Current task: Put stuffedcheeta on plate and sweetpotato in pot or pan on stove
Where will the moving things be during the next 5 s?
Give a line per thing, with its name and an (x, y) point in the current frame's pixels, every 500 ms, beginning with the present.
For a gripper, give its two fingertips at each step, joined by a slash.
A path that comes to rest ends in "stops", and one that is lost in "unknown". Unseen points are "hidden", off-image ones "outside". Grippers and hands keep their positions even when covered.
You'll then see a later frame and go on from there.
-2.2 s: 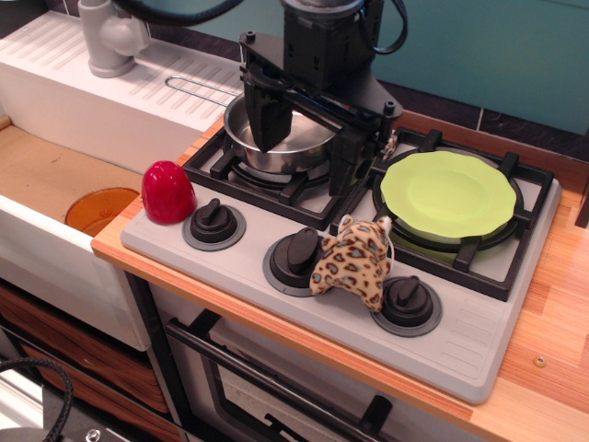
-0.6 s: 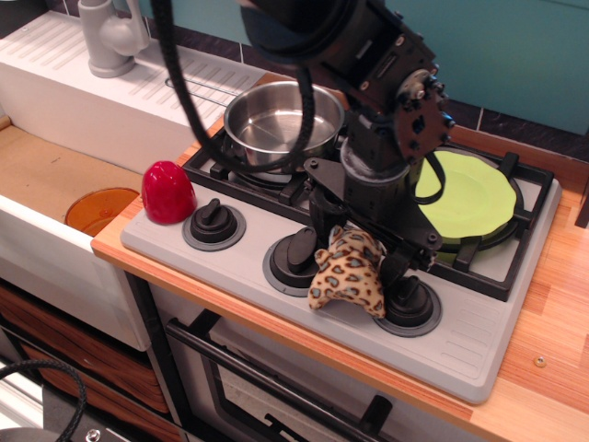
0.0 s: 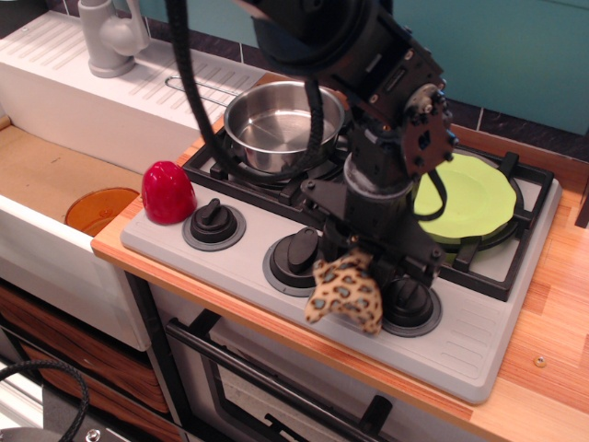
stuffed cheetah toy: (347, 285) (378, 211) (402, 153) (407, 138) (400, 150) (395, 159) stops
black robot gripper: (332, 262)/(377, 289) (359, 182)/(413, 212) (385, 126)/(437, 157) (391, 110)/(445, 142) (386, 115)/(443, 152) (377, 114)/(437, 155) (336, 82)/(393, 123) (287, 71)/(339, 111) (260, 83)/(309, 124) (236, 98)/(283, 144) (183, 100)/(224, 153)

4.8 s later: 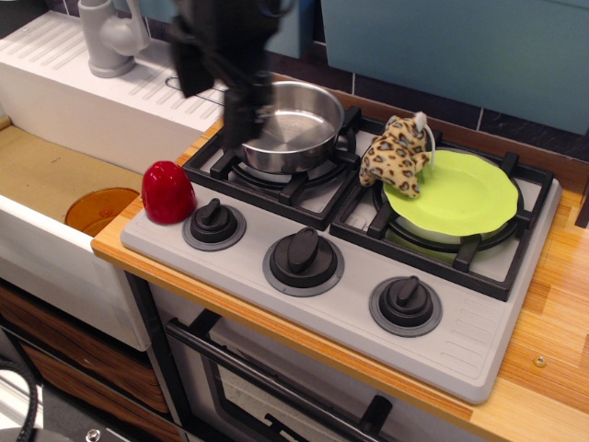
red toy sweet potato: (168, 192) (168, 192) (168, 192) (168, 192) (168, 192) (170, 193) (172, 195) (179, 148) (204, 104) (248, 107) (292, 110)
black robot gripper: (191, 95)/(234, 147) (170, 109)/(209, 161) (148, 122)/(185, 175) (141, 137)/(177, 189) (146, 158)/(181, 208) (151, 175)/(182, 217) (154, 182)/(181, 215) (158, 128)/(190, 168) (176, 76)/(212, 119) (201, 60)/(237, 104) (225, 43)/(261, 88)

